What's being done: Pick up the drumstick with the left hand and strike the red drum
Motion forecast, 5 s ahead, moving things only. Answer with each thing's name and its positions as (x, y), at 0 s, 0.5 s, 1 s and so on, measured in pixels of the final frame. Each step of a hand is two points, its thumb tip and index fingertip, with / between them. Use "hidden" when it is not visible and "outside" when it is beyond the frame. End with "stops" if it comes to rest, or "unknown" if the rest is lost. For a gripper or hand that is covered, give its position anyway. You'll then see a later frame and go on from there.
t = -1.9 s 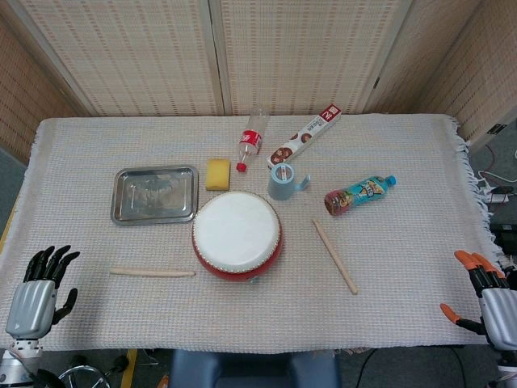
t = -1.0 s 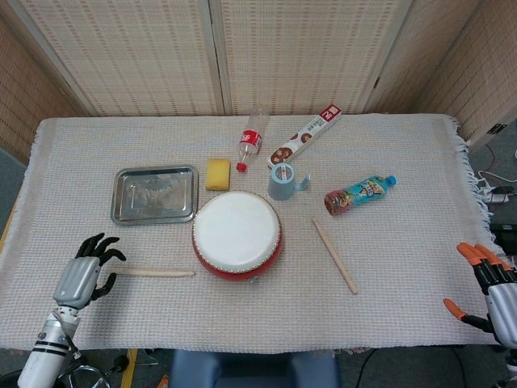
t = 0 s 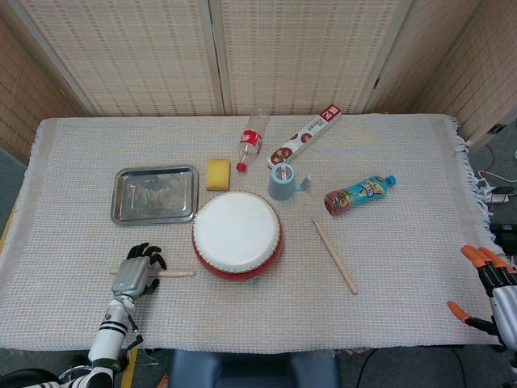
wooden drumstick: (153, 272) (153, 272) (153, 269) (141, 264) (130, 261) (124, 261) (121, 262) (125, 264) (129, 269) (129, 269) (133, 267)
left hand: (158, 280)/(166, 269) (158, 277)/(166, 269) (155, 275)/(161, 268) (142, 269)/(151, 254) (132, 264)/(142, 247) (128, 264)/(139, 248) (128, 261)/(139, 244) (136, 260)/(146, 241) (152, 271)/(160, 248) (160, 273)/(164, 258) (167, 272)/(169, 262)

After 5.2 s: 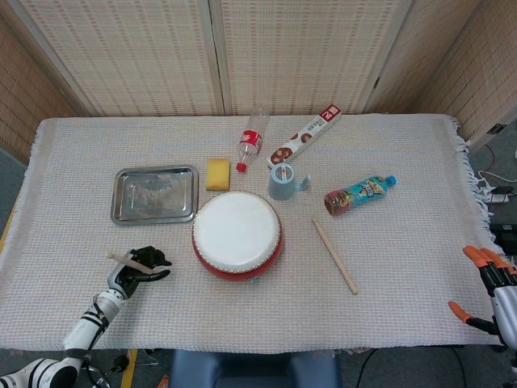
wooden drumstick: (135, 266) (148, 256) (157, 258) (156, 265) (151, 270) (154, 280) (154, 284) (152, 277) (156, 268) (150, 262) (141, 251)
left hand: (170, 271)/(171, 264) (175, 270)/(175, 263) (178, 277)/(174, 269) (178, 281)/(167, 272) (178, 286)/(165, 278) (181, 295)/(167, 286) (185, 298)/(170, 289) (184, 292)/(170, 286) (176, 278)/(168, 284) (164, 269)/(158, 275) (145, 257)/(142, 260)
right hand: (450, 302)/(464, 249) (450, 302)/(465, 248) (450, 303)/(466, 249) (450, 303)/(465, 249) (450, 302)/(465, 248) (450, 302)/(466, 248) (451, 303)/(467, 249) (452, 304)/(469, 250) (452, 303)/(469, 250) (452, 298)/(469, 244) (453, 289)/(471, 234)

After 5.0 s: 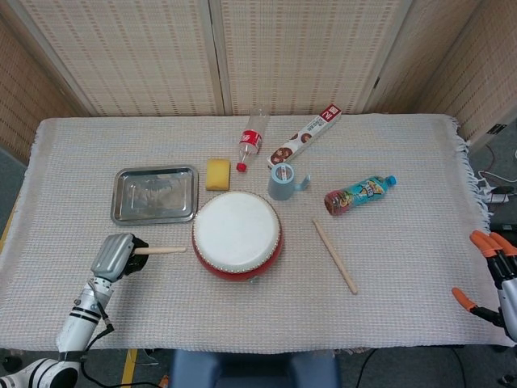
wooden drumstick: (141, 251) (153, 229) (180, 227) (183, 222) (184, 223) (185, 218) (186, 223) (187, 224) (191, 219) stops
left hand: (145, 257)/(142, 260) (150, 234)/(145, 239) (179, 227)/(171, 234) (179, 226)/(173, 234) (184, 224)/(176, 232) (185, 220)/(178, 230) (186, 221)/(178, 231) (193, 216)/(180, 231) (190, 220)/(182, 231) stops
right hand: (453, 289)/(471, 234) (443, 285)/(459, 231) (446, 288)/(462, 233) (448, 289)/(465, 234) stops

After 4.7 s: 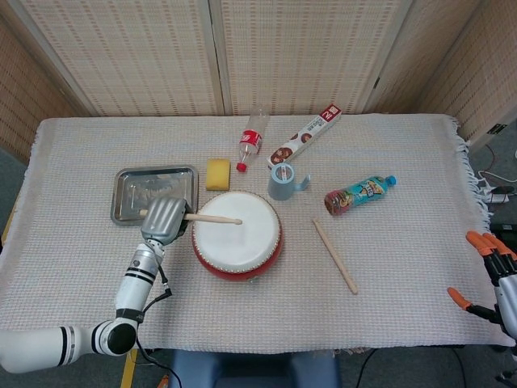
wooden drumstick: (191, 217) (190, 216) (190, 217) (187, 219) (184, 220) (153, 197) (154, 188) (157, 186) (158, 185) (161, 186) (157, 174)
left hand: (189, 218)/(182, 229) (189, 218)/(181, 229) (188, 217)/(181, 229) (190, 216)/(180, 229) (186, 217)/(176, 229) (151, 203)/(147, 206) (150, 197)/(148, 199) (152, 194)/(152, 192) (153, 194)/(159, 179) (148, 203)/(153, 155) (146, 195)/(144, 146)
right hand: (448, 289)/(467, 234) (448, 289)/(466, 234) (449, 289)/(467, 234) (449, 289)/(468, 234) (449, 289)/(469, 234) (443, 293)/(458, 239) (435, 297)/(446, 243) (435, 298)/(447, 243) (439, 297)/(452, 242) (440, 298)/(454, 243) (446, 297)/(461, 242)

